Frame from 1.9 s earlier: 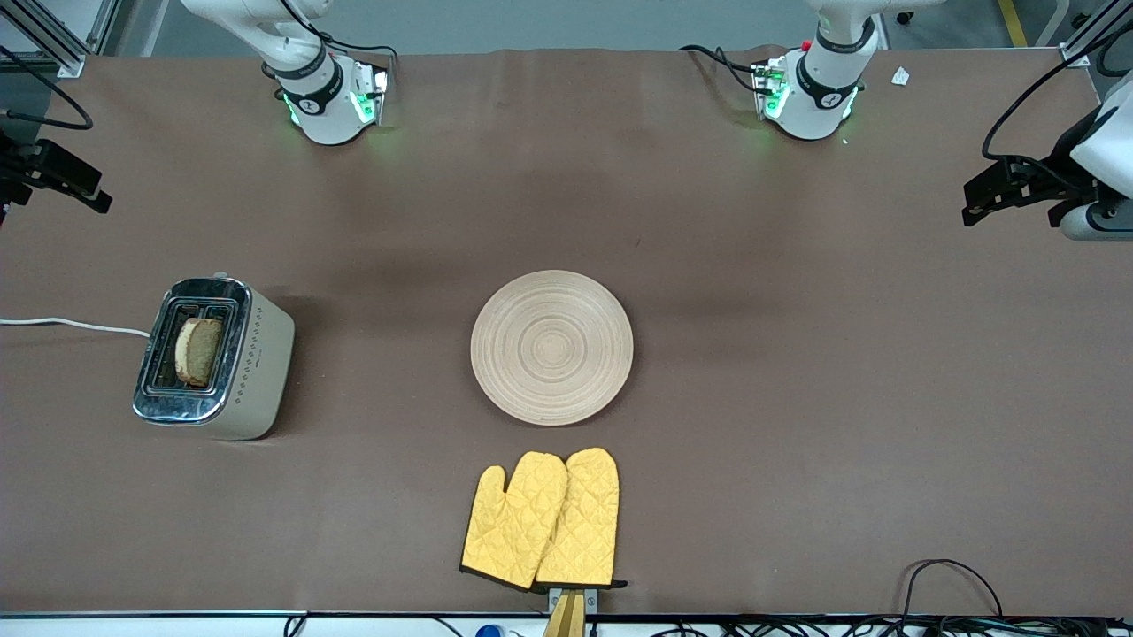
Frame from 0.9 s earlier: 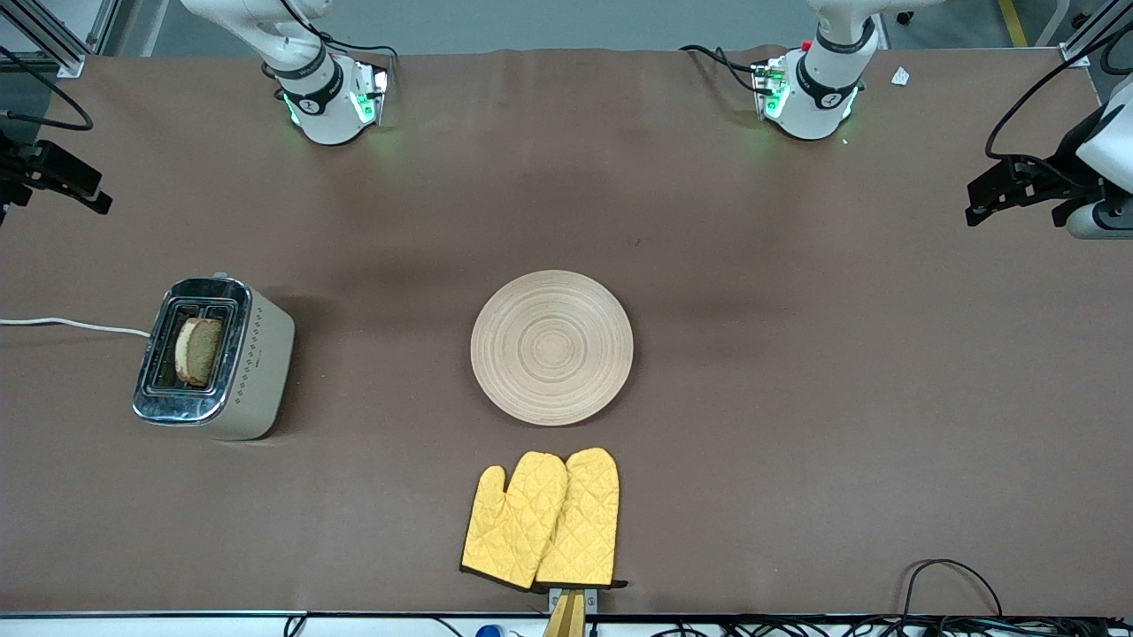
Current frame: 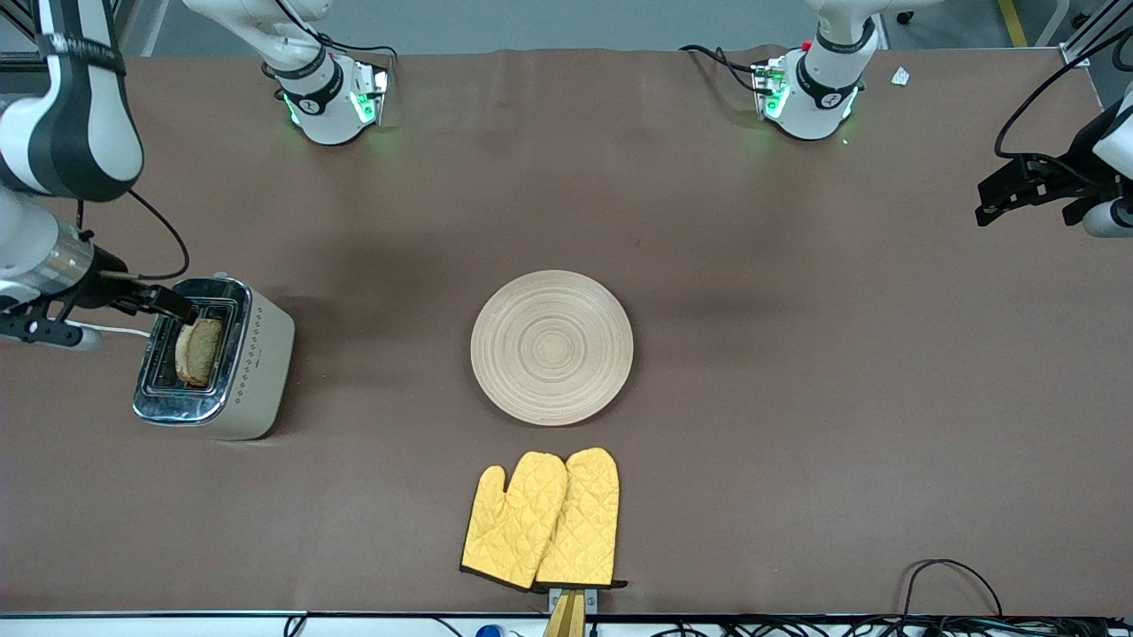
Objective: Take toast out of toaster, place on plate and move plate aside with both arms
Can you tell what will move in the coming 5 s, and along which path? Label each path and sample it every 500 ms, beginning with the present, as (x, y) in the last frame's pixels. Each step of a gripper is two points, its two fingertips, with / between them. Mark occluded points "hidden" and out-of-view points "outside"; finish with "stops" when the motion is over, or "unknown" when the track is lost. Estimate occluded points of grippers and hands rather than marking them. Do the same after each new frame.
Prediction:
slice of toast: (205, 350) (205, 350) (205, 350) (192, 344) (214, 316) (342, 298) (473, 280) (572, 273) (579, 321) (560, 334) (525, 343)
robot's right gripper: (136, 308)/(189, 318) (157, 340)/(206, 350) (183, 348)/(198, 351) (174, 340)/(178, 341) (187, 307)/(192, 308) (329, 305)/(333, 306) (492, 255)/(496, 255) (560, 258)/(564, 258) (569, 308)/(572, 308) (548, 319)/(552, 318) (505, 336)/(508, 336)

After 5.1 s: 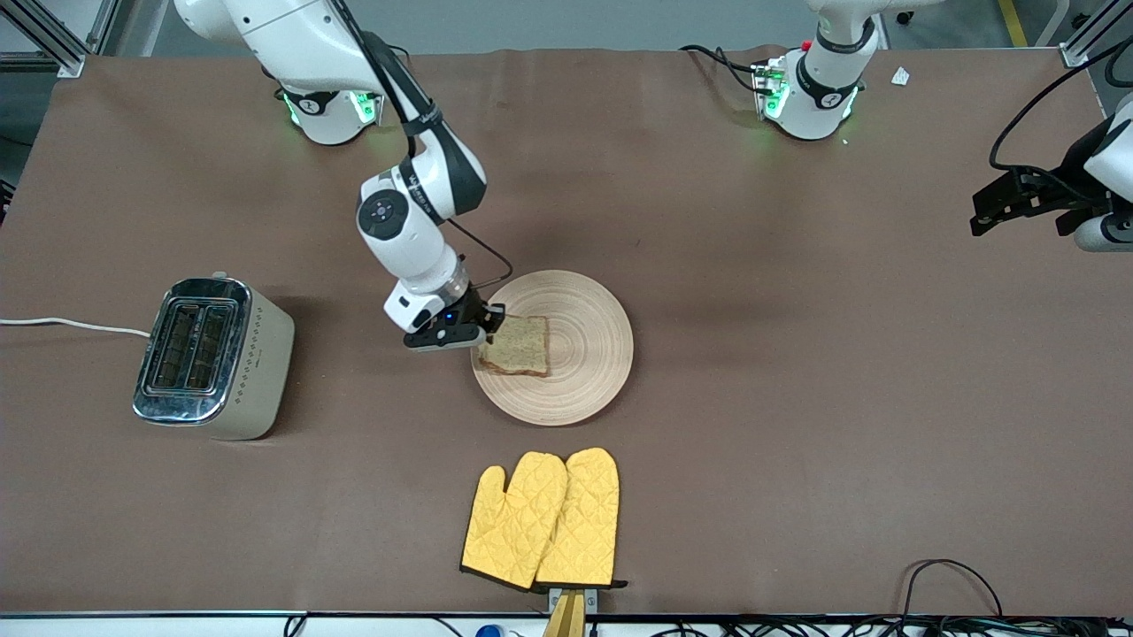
slice of toast: (515, 345) (501, 343) (499, 343) (499, 343) (499, 343) (499, 343) (499, 343) (499, 343) (498, 343) (519, 356) (601, 386)
round wooden plate: (552, 347) (552, 347) (552, 347) (552, 347) (552, 347) (552, 347) (552, 347) (552, 347) (551, 347) (572, 361) (666, 387)
robot's left gripper: (977, 229)/(1055, 228) (977, 229)/(1056, 229) (956, 236)/(1029, 238) (824, 307)/(878, 317) (689, 337)/(732, 351) (643, 351)/(667, 361) (617, 350)/(633, 359) (618, 350)/(626, 354) (619, 352)/(622, 353) (637, 369)/(640, 370) (755, 389)/(757, 390)
robot's right gripper: (487, 341)/(490, 341) (453, 341)/(476, 338) (362, 351)/(410, 350) (228, 353)/(285, 355) (124, 285)/(186, 291) (76, 242)/(141, 248) (60, 209)/(132, 214) (50, 209)/(124, 215) stops

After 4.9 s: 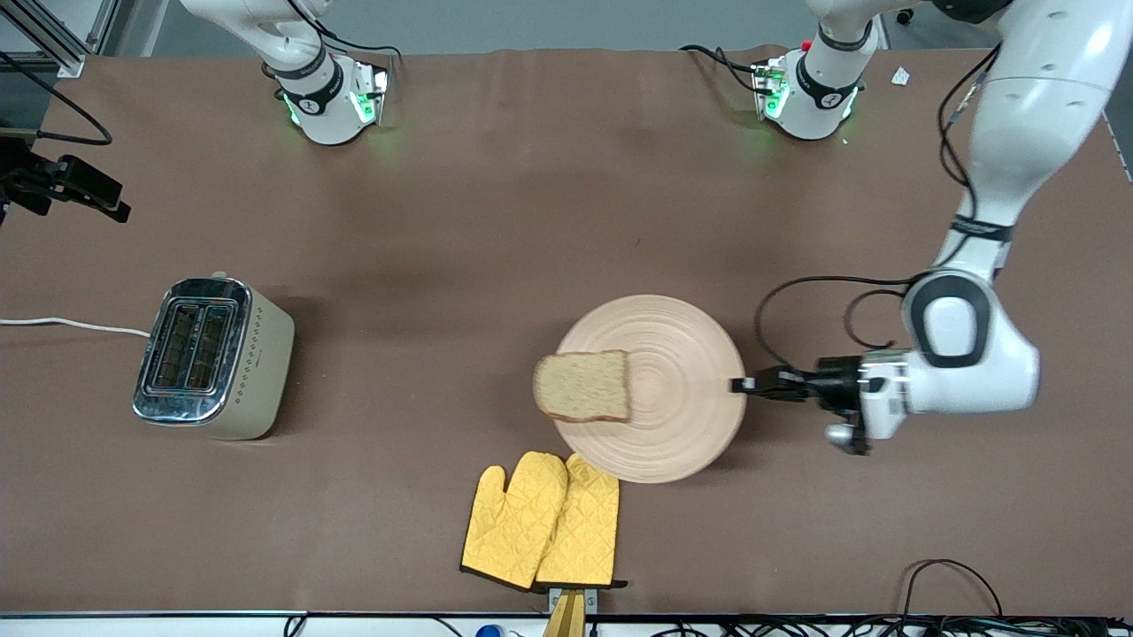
slice of toast: (582, 386) (707, 390) (774, 371) (784, 359) stops
round wooden plate: (648, 387) (773, 387) (835, 368) (839, 357) stops
robot's left gripper: (729, 386)/(731, 388) (870, 383)/(871, 384) (919, 362)/(920, 363) (914, 352)/(914, 353) (914, 350)/(913, 355) (965, 365)/(969, 375) (969, 375)/(991, 378) (955, 361)/(1003, 359) (949, 325)/(1017, 326) (946, 302)/(1021, 305) (986, 229)/(1073, 226)

